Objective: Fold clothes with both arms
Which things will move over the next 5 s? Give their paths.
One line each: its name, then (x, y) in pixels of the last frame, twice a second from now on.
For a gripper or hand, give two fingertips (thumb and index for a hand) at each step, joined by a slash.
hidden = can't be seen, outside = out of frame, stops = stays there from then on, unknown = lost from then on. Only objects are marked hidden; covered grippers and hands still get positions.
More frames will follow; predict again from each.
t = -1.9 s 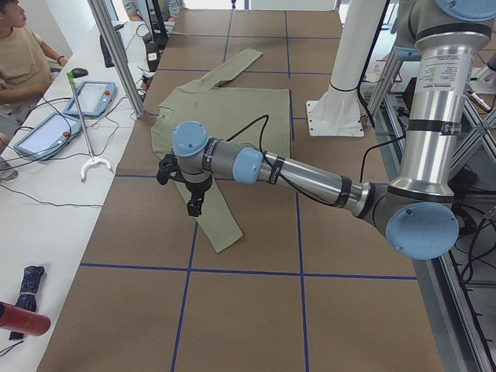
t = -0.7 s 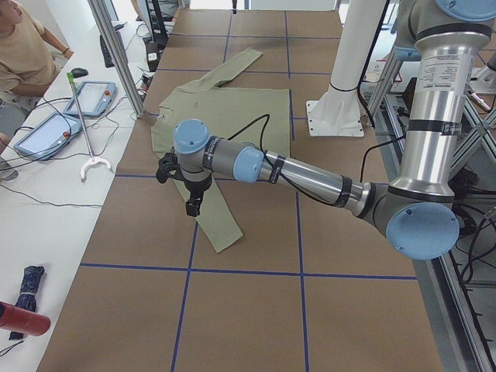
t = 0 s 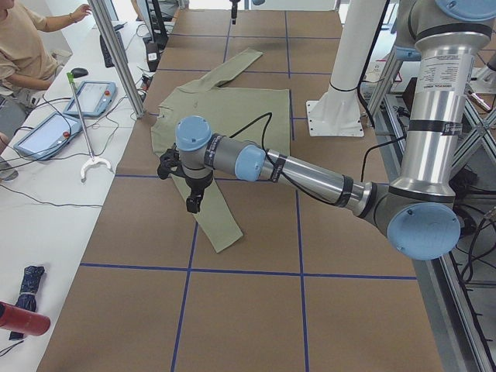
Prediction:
human hand on the left: (53, 79)/(57, 83) (54, 60)/(59, 63) (55, 40)/(62, 43) (55, 30)/(62, 32) (51, 30)/(58, 32) (44, 34)/(50, 37) (36, 38)/(41, 41) (31, 36)/(37, 39) (28, 33)/(33, 36) (27, 31)/(32, 34) (30, 28)/(35, 30)
human hand on the right: (87, 12)/(91, 8) (76, 23)/(81, 21) (65, 33)/(71, 34) (59, 37)/(66, 40) (55, 33)/(61, 34) (44, 26)/(47, 22) (34, 18)/(33, 11) (26, 9)/(24, 5) (22, 3)/(18, 1) (27, 7)/(22, 3) (33, 13)/(28, 8)
robot's right gripper: (235, 26)/(236, 20) (237, 39)/(241, 34) (240, 45)/(244, 40) (242, 46)/(245, 41) (242, 46)/(246, 41) (244, 48)/(247, 43) (245, 50)/(248, 45) (246, 51)/(249, 47) stops

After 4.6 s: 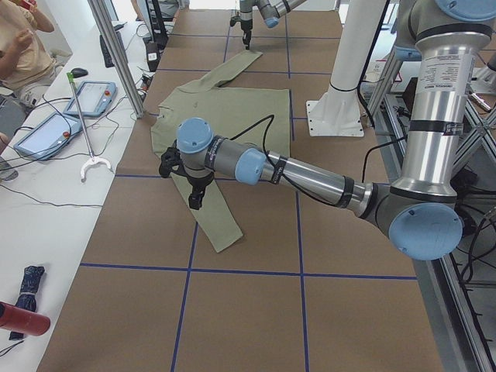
human hand on the left: (26, 31)/(32, 34) (30, 28)/(35, 29) (34, 24)/(39, 23) (36, 22)/(41, 19) (38, 25)/(43, 23) (43, 35)/(48, 35) (48, 44)/(54, 46) (50, 57)/(56, 60) (47, 74)/(53, 78) outside outside
human hand on the right: (28, 8)/(22, 3) (34, 14)/(30, 9) (41, 20)/(37, 15) (44, 23)/(40, 18) (48, 21)/(45, 16) (58, 18)/(58, 13) (69, 15)/(71, 9) (77, 13)/(81, 7) (79, 14)/(82, 9) outside outside
robot's right gripper: (248, 51)/(249, 49) (248, 51)/(248, 50) (245, 49)/(245, 49) (233, 53)/(234, 53) (221, 67)/(221, 66) (219, 90)/(219, 90) (221, 115)/(221, 115) (220, 122)/(220, 122) (215, 126)/(215, 126) (209, 128)/(216, 124) (206, 113)/(215, 110)

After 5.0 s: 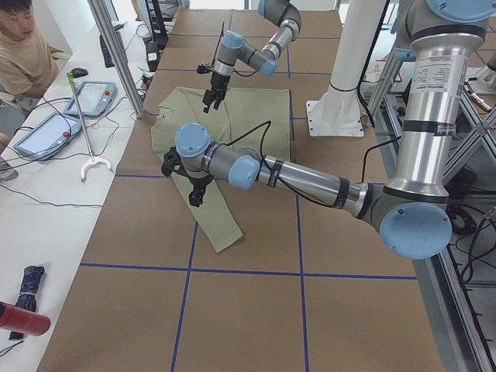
robot's left gripper: (200, 202)/(210, 178) (204, 220)/(209, 197) (209, 241)/(213, 220) (214, 249)/(217, 232) (214, 254)/(218, 238) (215, 254)/(218, 240) (216, 254)/(218, 241) (216, 254)/(218, 241) (217, 254)/(219, 242) (218, 253)/(219, 243) (220, 248)/(220, 247)
robot's right gripper: (206, 113)/(215, 110) (206, 78)/(216, 77) (210, 55)/(218, 54) stops

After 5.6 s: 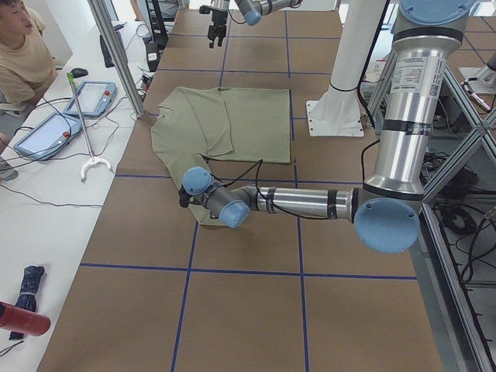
olive green long-sleeve shirt: (218, 137) (218, 133) (219, 129) (221, 124) stops
robot's left gripper: (221, 209)/(221, 208) (214, 148)/(214, 147) (214, 95)/(214, 94) (224, 69)/(224, 69) (230, 72)/(230, 71) (231, 73)/(229, 62) (228, 82)/(227, 68) (224, 104)/(227, 90) (224, 109)/(227, 95) stops
robot's right gripper: (212, 50)/(220, 48) (214, 41)/(221, 40) (217, 36)/(224, 34) (219, 34)/(225, 32) (219, 34)/(225, 33) (219, 34)/(226, 32) (226, 42)/(234, 41) (249, 67)/(258, 64) (272, 81)/(281, 78) (281, 90)/(289, 86) (283, 93)/(290, 90)

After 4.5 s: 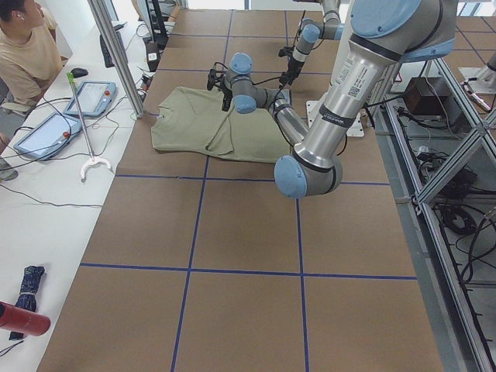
robot's left gripper: (224, 110)/(227, 96) (224, 110)/(226, 96) (224, 111)/(226, 97) (224, 112)/(226, 98) (224, 112)/(226, 98) (224, 112)/(226, 98) (224, 111)/(226, 97) (235, 118)/(236, 103) (261, 134)/(259, 120) (273, 145)/(269, 133) (282, 157)/(278, 146)

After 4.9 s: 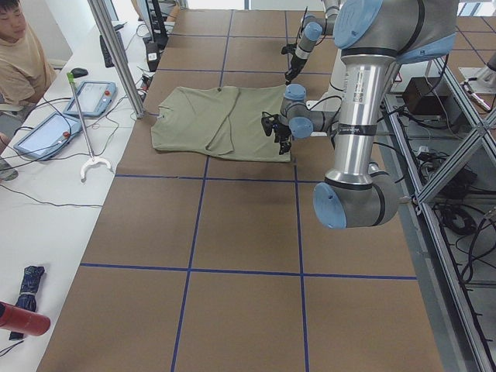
olive green long-sleeve shirt: (222, 123) (222, 123) (222, 123) (222, 123) (224, 122) (224, 121) (224, 121) (224, 120) (217, 120) (211, 120) (205, 119)
robot's left gripper: (281, 154)/(276, 143) (284, 161)/(280, 151) (289, 164)/(284, 154) (289, 161)/(287, 157) (291, 154)/(291, 154) (301, 144)/(301, 143) (303, 131)/(303, 131) (286, 124)/(286, 124) (250, 125)/(250, 124) (224, 126)/(224, 126) (199, 133)/(199, 133)
robot's right gripper: (287, 86)/(287, 86) (288, 86)/(288, 86) (288, 86)/(288, 86) (288, 86)/(288, 86) (287, 86)/(287, 86) (290, 82)/(290, 82) (293, 77)/(293, 77) (283, 74)/(283, 74) (257, 74)/(257, 74) (231, 70)/(231, 70) (212, 72)/(212, 72)

